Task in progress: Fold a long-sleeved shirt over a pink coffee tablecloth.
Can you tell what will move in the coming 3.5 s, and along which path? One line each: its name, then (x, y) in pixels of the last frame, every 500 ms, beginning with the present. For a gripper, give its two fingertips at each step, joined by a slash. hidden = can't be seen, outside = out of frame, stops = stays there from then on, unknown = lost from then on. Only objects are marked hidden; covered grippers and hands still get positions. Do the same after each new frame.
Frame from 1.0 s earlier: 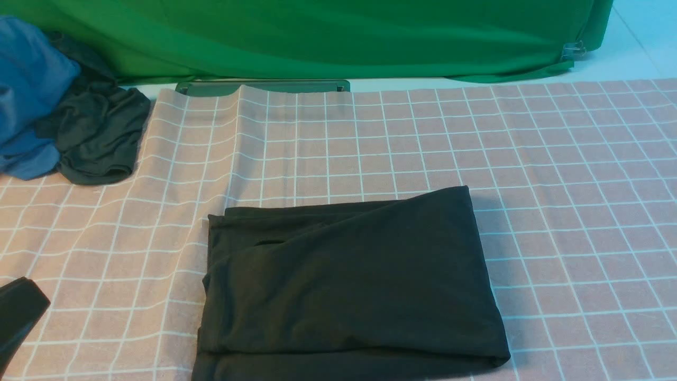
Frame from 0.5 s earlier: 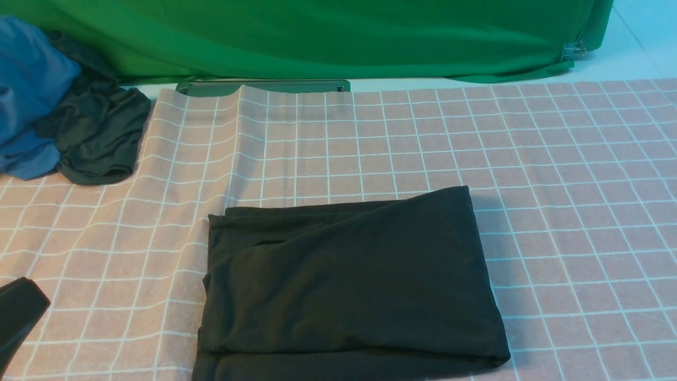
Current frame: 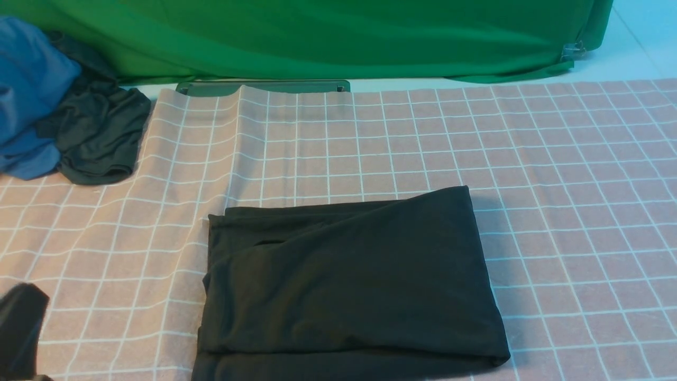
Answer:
robot's left gripper: (27, 293)/(28, 293) (46, 327)/(47, 327) stops

